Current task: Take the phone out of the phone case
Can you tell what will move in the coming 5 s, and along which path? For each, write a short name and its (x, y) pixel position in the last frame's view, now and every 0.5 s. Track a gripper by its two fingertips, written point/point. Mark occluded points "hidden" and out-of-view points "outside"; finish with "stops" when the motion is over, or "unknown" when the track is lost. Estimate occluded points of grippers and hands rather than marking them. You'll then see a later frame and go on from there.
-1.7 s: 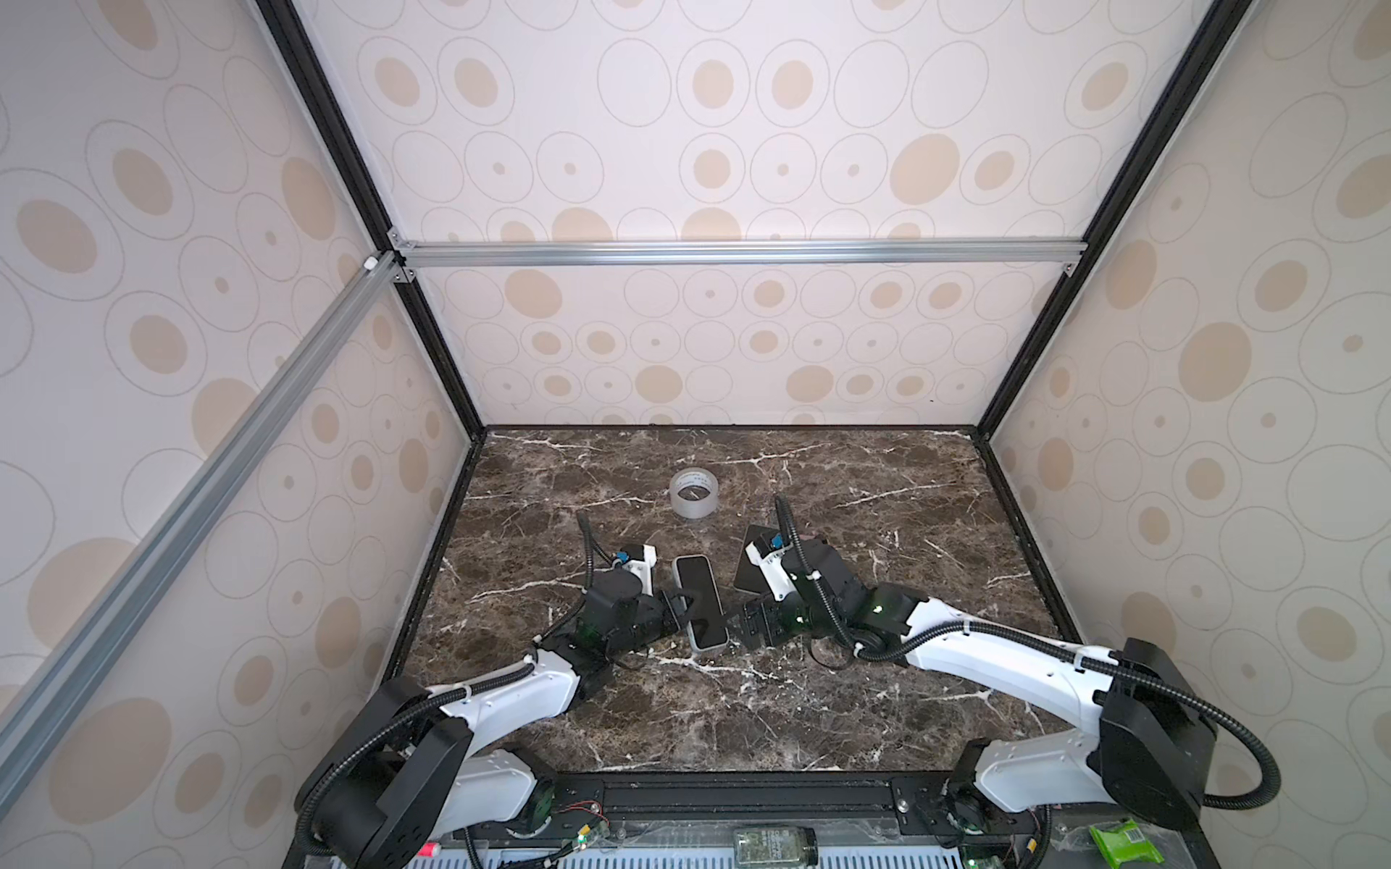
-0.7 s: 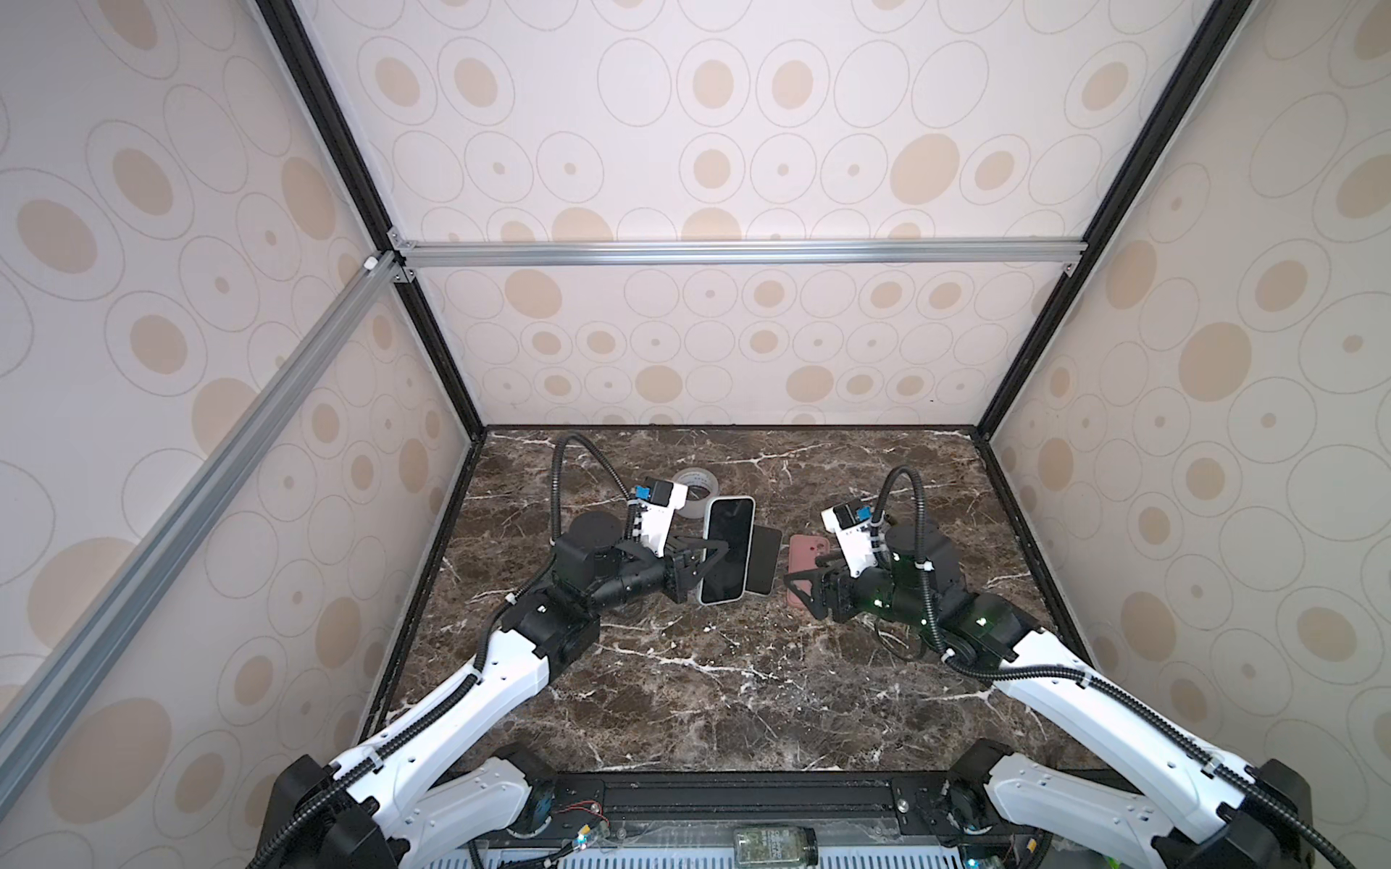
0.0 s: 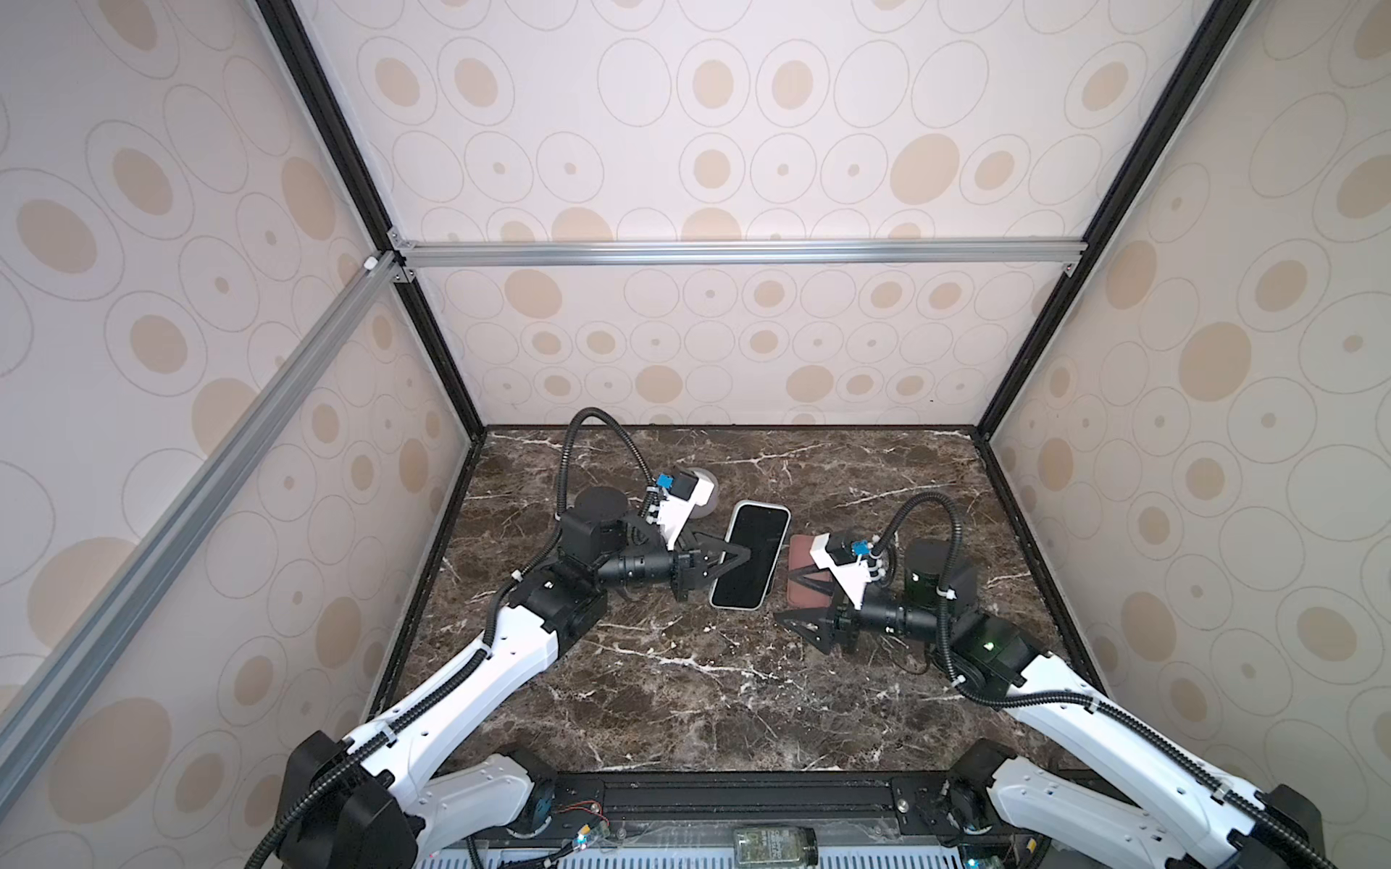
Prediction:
robot's right gripper: (777, 614)/(790, 578) (772, 625)/(775, 588) (764, 624)/(762, 596) (765, 621)/(764, 602) (765, 621)/(764, 609) (757, 624)/(755, 604) (757, 623)/(755, 612) (756, 630)/(755, 622) (756, 636)/(756, 629) (758, 630)/(758, 623) (758, 618)/(759, 612)

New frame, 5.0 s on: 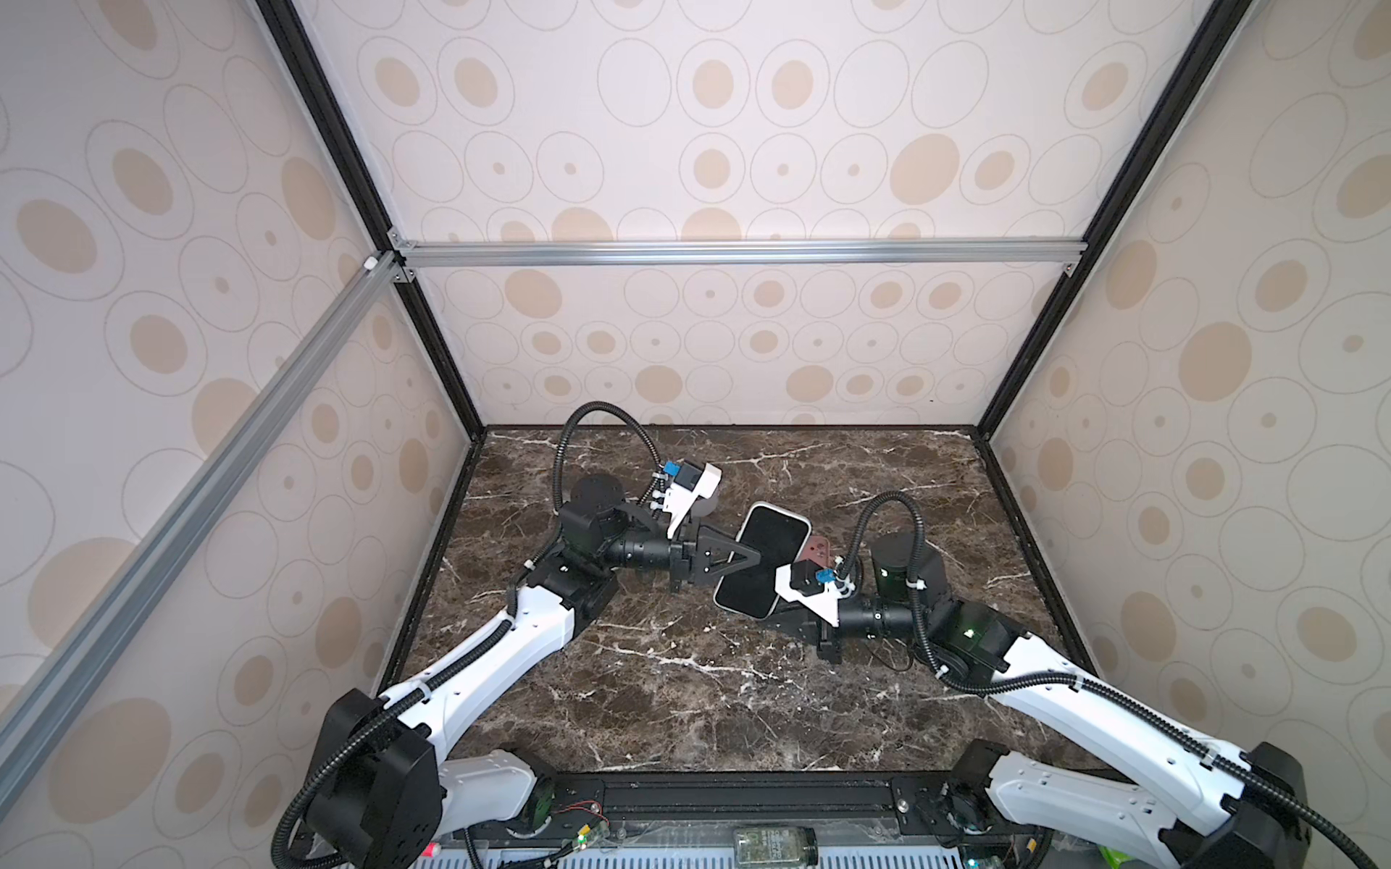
robot's left gripper: (759, 562)/(759, 565) (760, 553)/(761, 556) (761, 567)/(762, 569) (746, 545)/(747, 548) (736, 544)/(737, 546) (742, 547)/(743, 549) (750, 563)/(750, 566) stops
robot's right gripper: (758, 619)/(759, 613) (762, 601)/(763, 597) (772, 570)/(772, 570) (786, 574)/(793, 562) (791, 556)/(802, 546) (813, 477)/(821, 474) (791, 479)/(788, 474) (785, 495)/(782, 488) (781, 495)/(779, 490) stops

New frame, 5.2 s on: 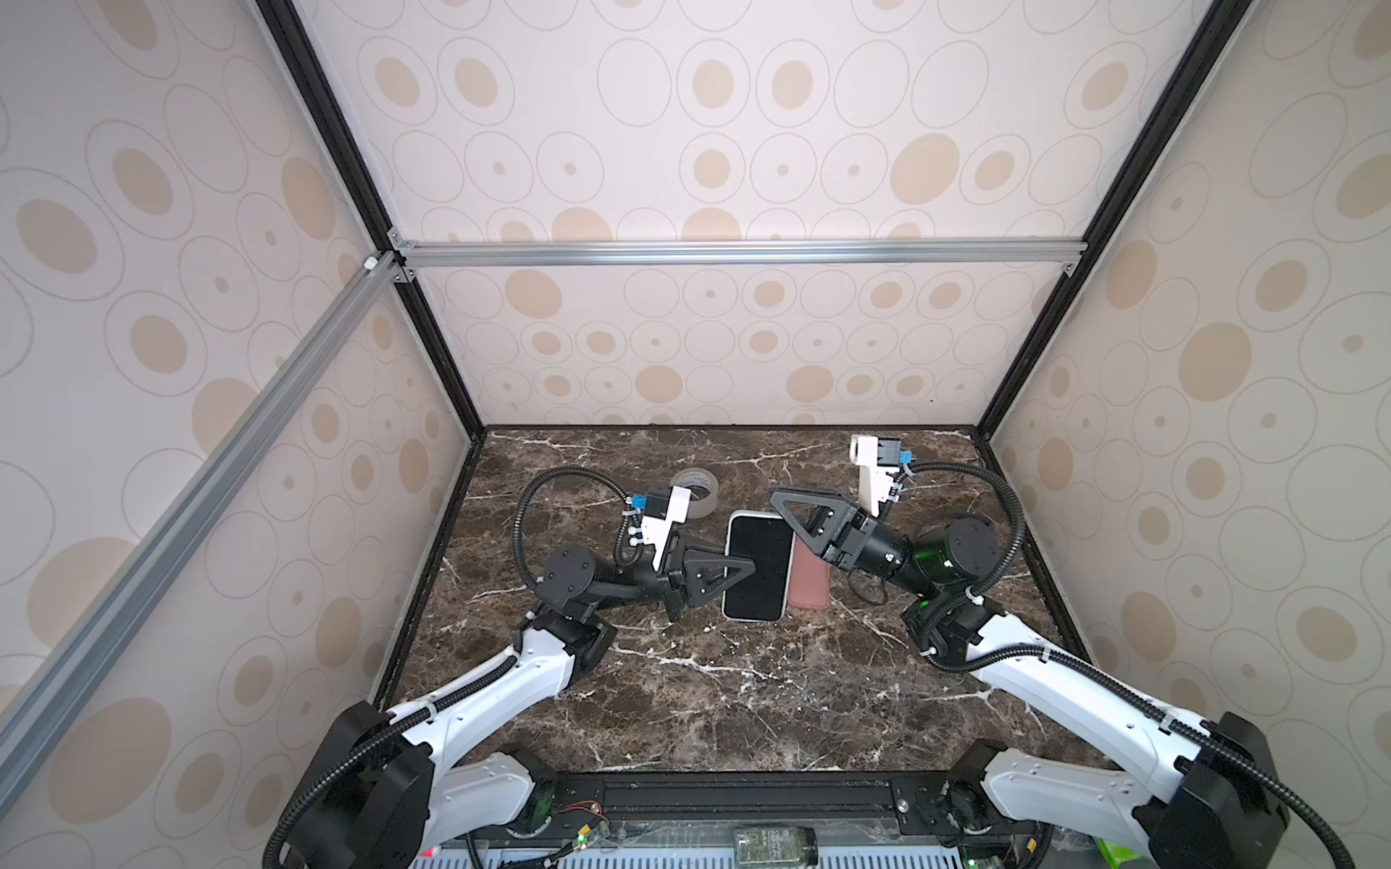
black-screen smartphone: (759, 567) (759, 567) (761, 559) (768, 547) (778, 534) (778, 534) (778, 534) (780, 534) (782, 536) (786, 537) (801, 547)
pale light-coloured phone case: (759, 567) (759, 567) (761, 559) (768, 546) (778, 532) (778, 532) (778, 532) (780, 532) (782, 532) (786, 534) (801, 543)
robot's left gripper: (754, 570)/(754, 574) (754, 570)/(753, 574) (753, 571)/(752, 575) (764, 551)/(764, 555) (772, 537)/(771, 543) (773, 541)/(772, 546) (773, 541)/(772, 546) (776, 540)/(775, 545) (777, 540)/(777, 545) (783, 545)/(782, 549) (796, 561)/(795, 566)
robot's right gripper: (773, 500)/(770, 496) (772, 498)/(770, 496) (770, 500)/(768, 498) (788, 483)/(785, 481) (800, 472)/(796, 469) (795, 474)/(792, 473) (793, 470)/(790, 470) (794, 466)/(793, 465) (797, 465)/(797, 464) (801, 461)/(801, 460) (768, 505)/(768, 505)

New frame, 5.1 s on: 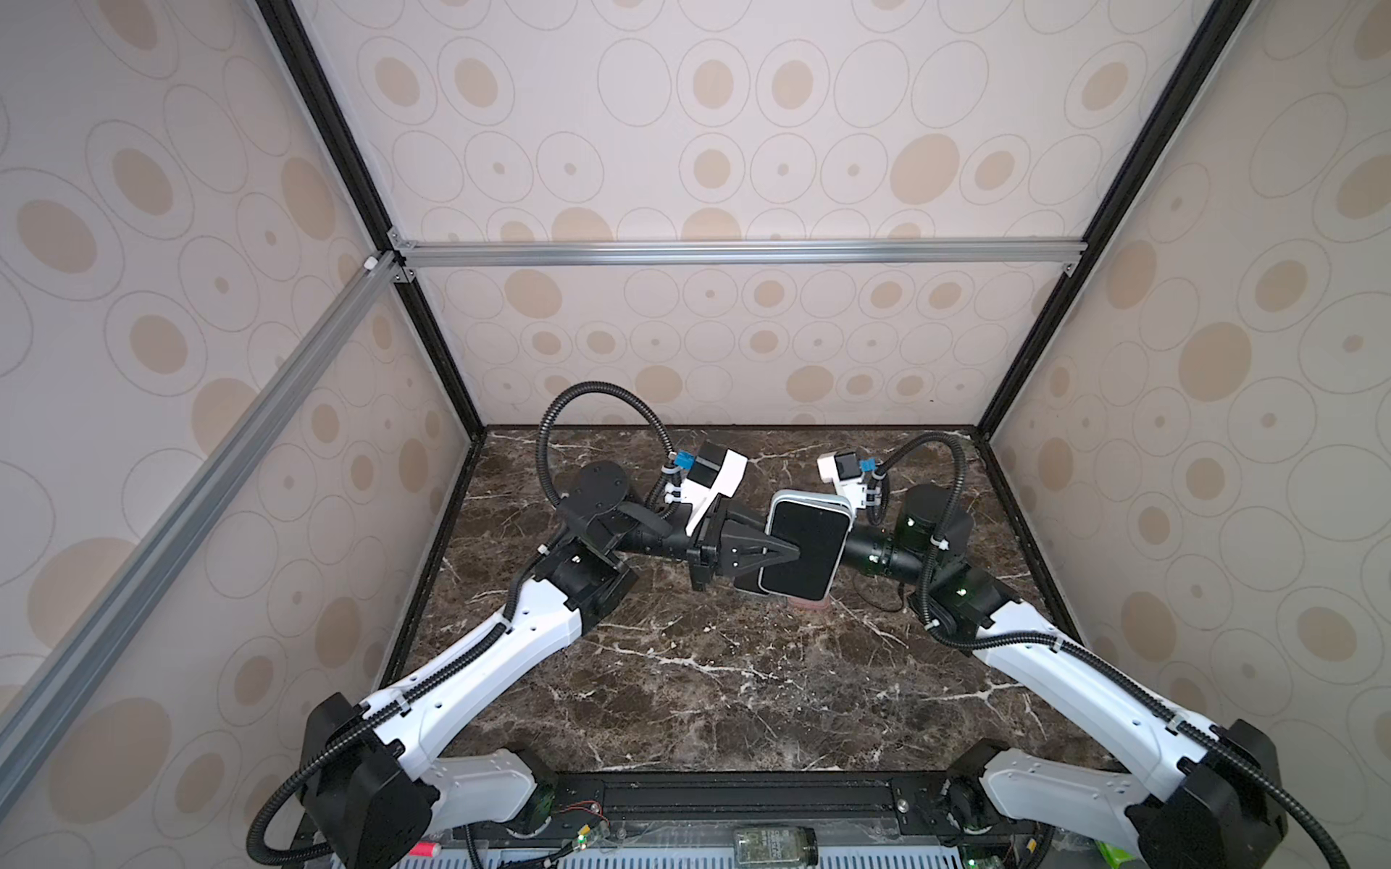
black-screen smartphone: (804, 550) (778, 530) (772, 531) (772, 538) (774, 540) (775, 542) (776, 547) (780, 545) stops
pale light-coloured phone case: (804, 545) (778, 526) (772, 527) (772, 533) (774, 536) (775, 538) (776, 542) (780, 541) stops
robot's left gripper: (797, 556)/(796, 561) (773, 533)/(773, 538) (765, 537)/(764, 542) (768, 546)/(767, 551) (771, 549)/(770, 554) (772, 550)/(771, 555) (772, 555)/(771, 560) stops
robot's right gripper: (766, 522)/(766, 522) (841, 520)/(849, 512) (830, 527)/(831, 511) (828, 535)/(825, 517) (816, 536)/(815, 524) (813, 535)/(814, 526) (814, 548)/(814, 538) (810, 542)/(813, 536) (802, 552)/(805, 545) (832, 562)/(835, 550) (823, 569)/(825, 556)

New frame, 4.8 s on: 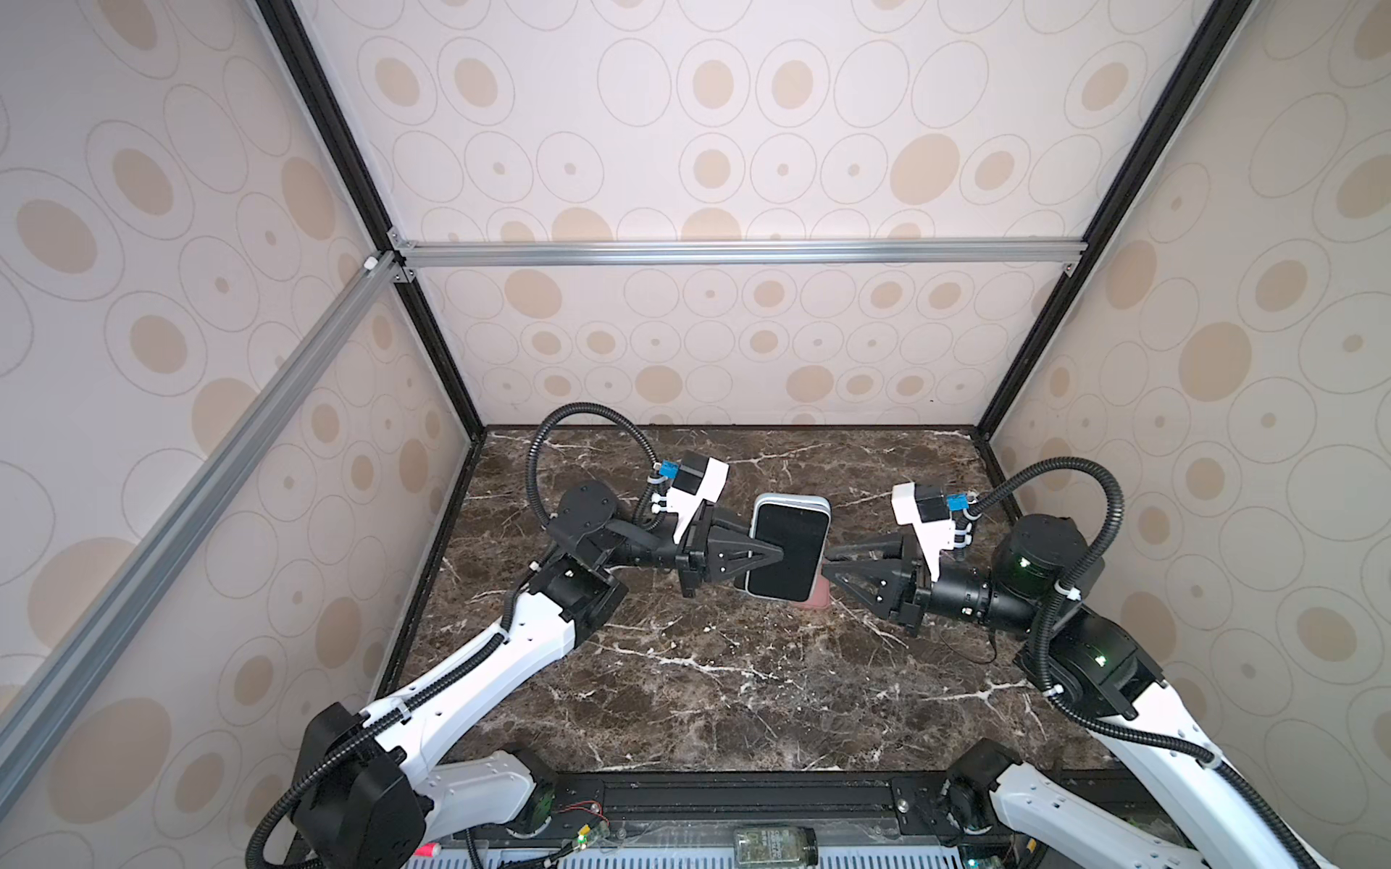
black-screen smartphone: (787, 552) (787, 554) (787, 556) (787, 563) (787, 558) (789, 556) (793, 574) (786, 574) (771, 592) (751, 614) (744, 624)
pale light-coloured phone case: (787, 547) (787, 550) (789, 552) (789, 558) (789, 554) (789, 552) (793, 569) (787, 569) (773, 589) (754, 612) (747, 622)
robot's left gripper: (781, 556)/(780, 561) (781, 560)/(780, 565) (781, 562)/(780, 566) (781, 568)/(780, 573) (782, 567)/(781, 571) (785, 565)/(784, 569) (786, 579)/(785, 584) (784, 570)/(784, 574) (770, 588)/(771, 591) (746, 611)/(753, 618) (738, 605)/(754, 617)
robot's right gripper: (824, 568)/(827, 556) (818, 569)/(820, 558) (825, 569)/(827, 557) (826, 566)/(828, 553) (822, 559)/(824, 548) (819, 555)/(823, 546) (810, 576)/(810, 564) (807, 565)/(807, 562) (791, 587)/(791, 586) (772, 620)/(772, 620) (764, 624)/(764, 624)

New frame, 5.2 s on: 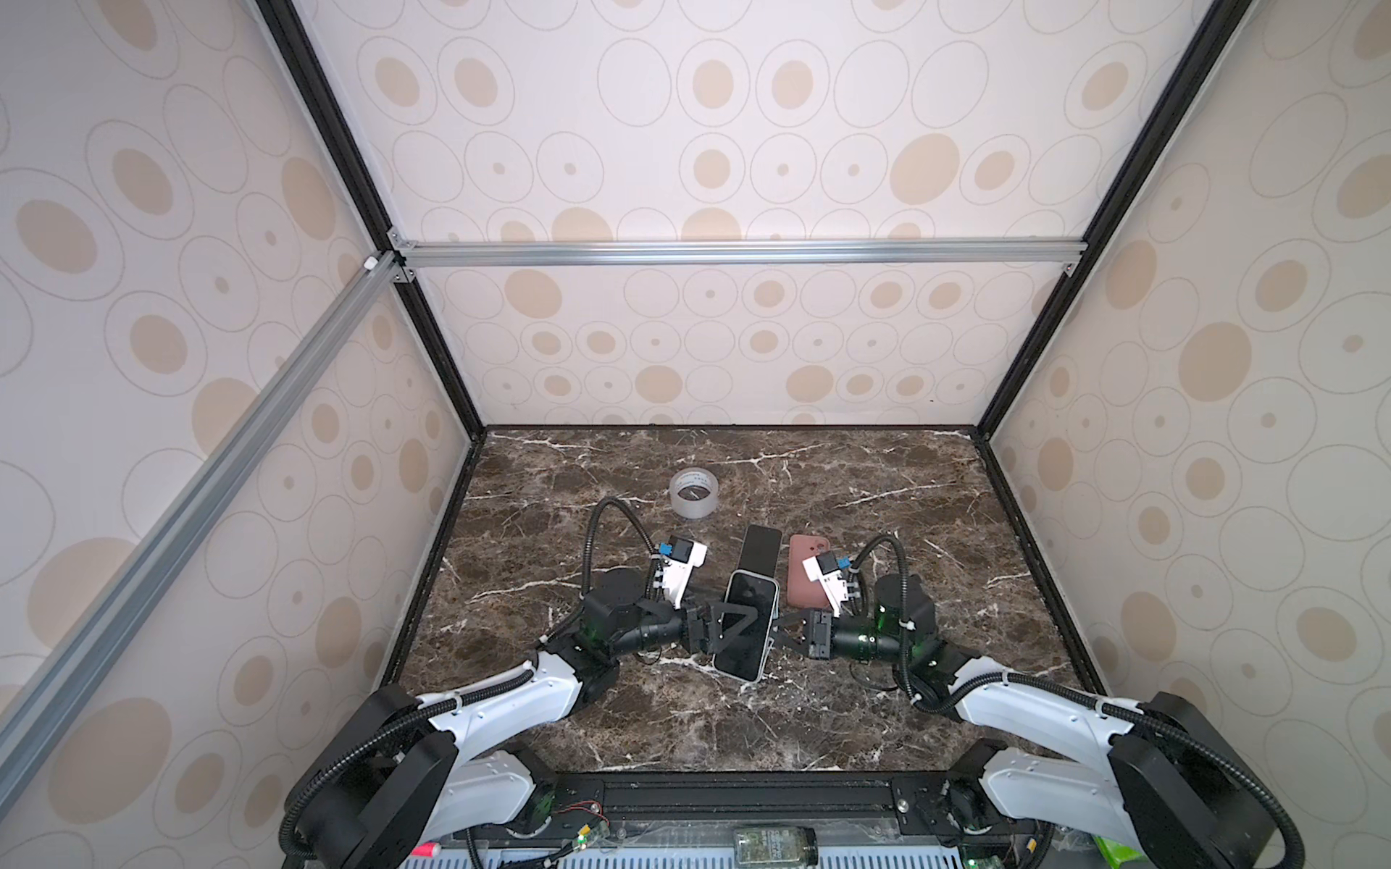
pale light-coloured phone case: (748, 626) (750, 636) (748, 644) (738, 642) stops
robot's left gripper: (734, 603)/(755, 617) (710, 607)/(745, 615) (715, 609)/(758, 613) (724, 612)/(768, 614) (713, 621)/(757, 623) (709, 637)/(756, 641) (712, 634)/(754, 638) (706, 631)/(740, 633) (712, 619)/(753, 623) stops

